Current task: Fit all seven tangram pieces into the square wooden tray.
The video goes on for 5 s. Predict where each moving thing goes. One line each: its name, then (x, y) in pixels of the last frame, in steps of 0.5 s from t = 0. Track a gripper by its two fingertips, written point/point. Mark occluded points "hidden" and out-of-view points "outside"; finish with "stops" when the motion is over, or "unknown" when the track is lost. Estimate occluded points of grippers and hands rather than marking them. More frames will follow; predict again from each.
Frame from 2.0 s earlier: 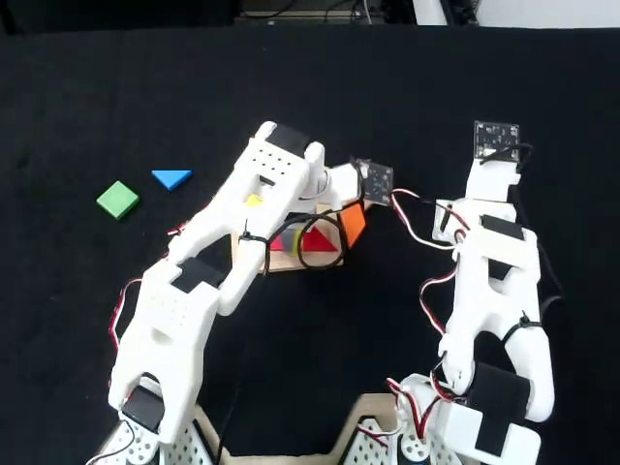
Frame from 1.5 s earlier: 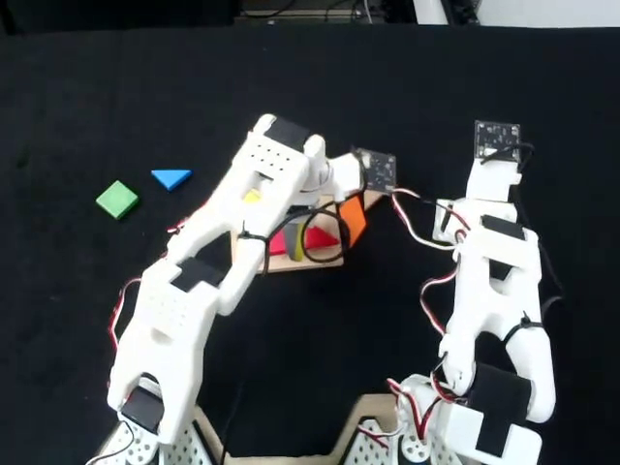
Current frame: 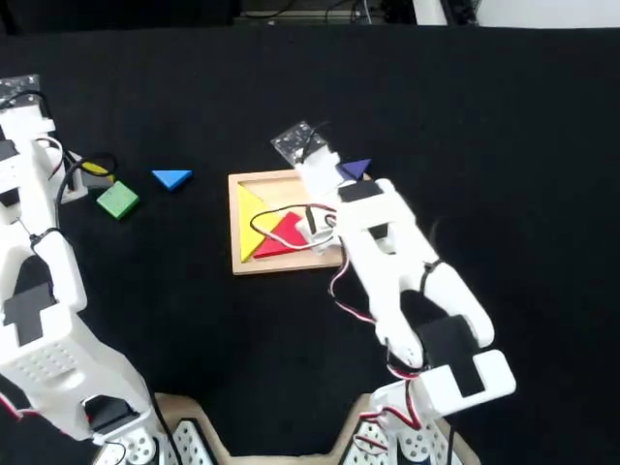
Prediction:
red large triangle: (294, 237) (294, 237) (285, 246) stops
left gripper: (112, 182)/(74, 192) (112, 180)/(74, 191) (111, 177)/(75, 189) (182, 183)/(128, 192) (189, 191)/(135, 198) (197, 198)/(142, 204) (202, 204)/(147, 208) stops
right gripper: (324, 244)/(335, 238) (334, 235)/(345, 231) (317, 235)/(327, 231) (347, 226)/(366, 219) (345, 225)/(368, 217) (343, 224)/(369, 215) (341, 223)/(369, 214) (334, 227)/(364, 215) (336, 225)/(367, 215) (344, 225)/(372, 213) (348, 227)/(374, 215)

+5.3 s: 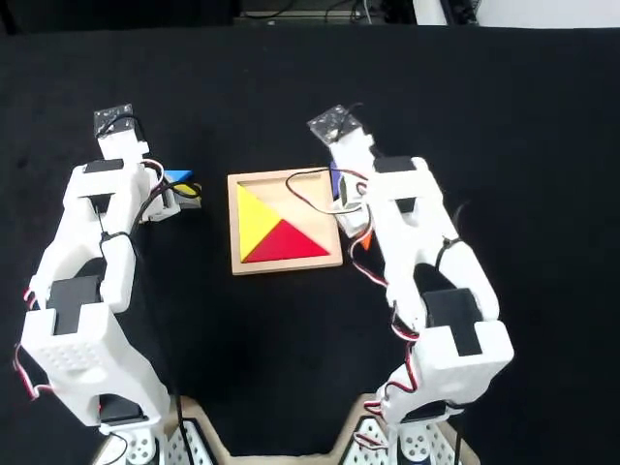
orange parallelogram: (363, 224) (364, 218) (365, 220) (387, 212) hidden hidden (359, 208) (356, 210) (362, 217) (369, 226) (339, 211)
right gripper: (351, 229)/(376, 216) (349, 226)/(376, 211) (351, 226)/(377, 212) (376, 218)/(399, 205) (380, 220)/(403, 207) (375, 217)/(398, 204) (362, 223)/(379, 203) (356, 226)/(372, 204) (356, 223)/(374, 206) (356, 219)/(377, 208) (328, 211)/(351, 203)

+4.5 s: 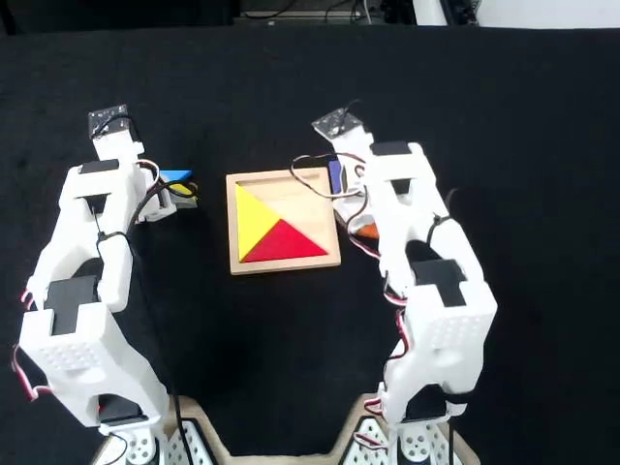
orange parallelogram: (369, 226) (339, 211) (315, 204) (309, 225) (303, 227) (302, 224) (312, 226) (314, 231) stops
left gripper: (197, 204)/(142, 208) (197, 204)/(142, 208) (197, 204)/(142, 208) (197, 204)/(142, 208) (197, 204)/(142, 208) (196, 204)/(142, 208) (196, 204)/(141, 208) (196, 204)/(141, 208) (188, 199)/(133, 206) (180, 195)/(125, 207) (191, 206)/(135, 218)
right gripper: (356, 219)/(377, 208) (328, 211)/(351, 203) (304, 208)/(329, 202) (297, 223)/(323, 218) (290, 223)/(317, 217) (282, 210)/(311, 201) (292, 207)/(315, 200) (316, 197)/(336, 193) (352, 177)/(372, 175) (370, 177)/(390, 175) (388, 183)/(407, 180)

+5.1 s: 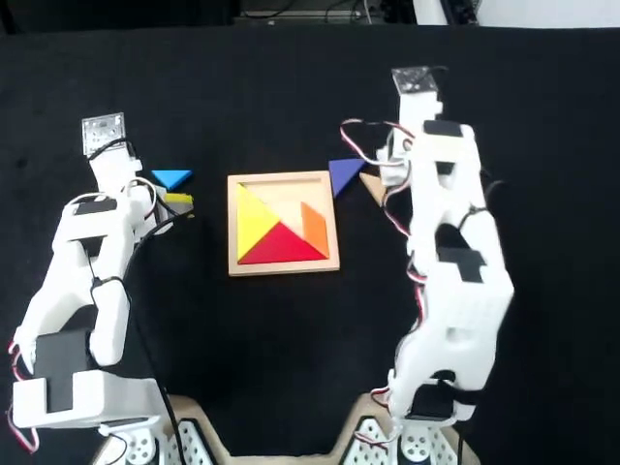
tan small triangle: (376, 187) (375, 187) hidden (376, 203) (376, 203) (374, 203) stops
right gripper: (391, 184)/(411, 181) (365, 181)/(387, 176) (353, 206)/(377, 196) (364, 205)/(389, 200) (361, 193)/(390, 197) (358, 189)/(388, 197) (356, 191)/(385, 200) (354, 192)/(383, 201) (356, 192)/(382, 201) (359, 192)/(382, 201) (362, 194)/(384, 202)

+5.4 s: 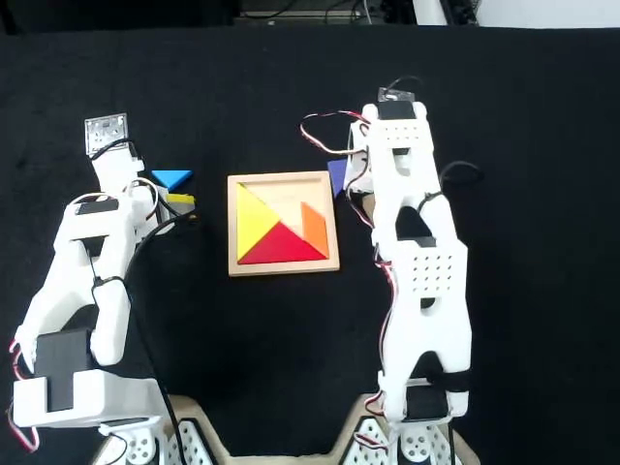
tan small triangle: (373, 204) (350, 199) (321, 210) (297, 219) (294, 219) (294, 217) (294, 219) stops
left gripper: (195, 208)/(139, 220) (195, 208)/(139, 220) (195, 208)/(139, 220) (195, 208)/(139, 220) (195, 208)/(139, 220) (195, 208)/(139, 220) (195, 208)/(139, 220) (195, 208)/(139, 220) (195, 208)/(139, 220) (195, 208)/(139, 220) (171, 214)/(114, 212)
right gripper: (364, 195)/(386, 202) (339, 191)/(362, 196) (308, 203)/(331, 203) (283, 213)/(306, 209) (280, 212)/(303, 208) (282, 205)/(306, 202) (300, 211)/(321, 207) (296, 205)/(317, 201) (287, 196)/(308, 192) (283, 205)/(305, 200) (328, 192)/(351, 189)

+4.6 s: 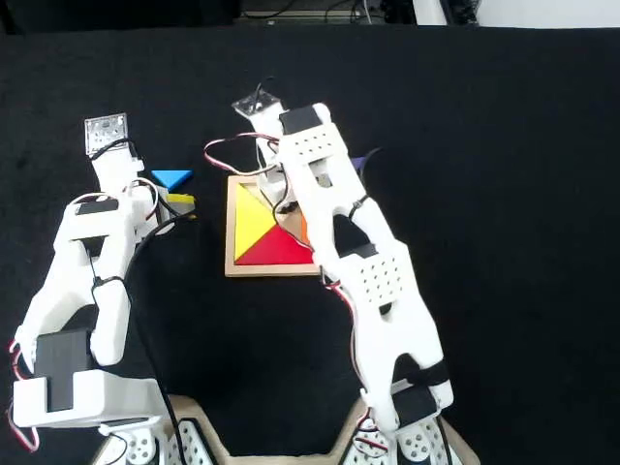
green square: hidden hidden hidden (117, 200) (117, 200) (117, 200) (116, 200) (119, 192) (151, 161) hidden (283, 210)
left gripper: (195, 208)/(139, 220) (165, 215)/(107, 210) (135, 222)/(75, 201) (122, 225)/(64, 195) (135, 221)/(85, 194) (139, 219)/(95, 193) (136, 216)/(97, 192) (134, 201)/(107, 182) (195, 174)/(162, 155) (295, 208)/(267, 189) (295, 220)/(270, 201)
right gripper: (283, 207)/(304, 202) (340, 188)/(362, 186) (397, 169)/(420, 169) (423, 173)/(446, 174) (402, 212)/(424, 212) (393, 228)/(414, 228) (392, 228)/(414, 227) (392, 226)/(414, 225) (397, 225)/(418, 224) (418, 222)/(439, 223) (418, 222)/(439, 223)

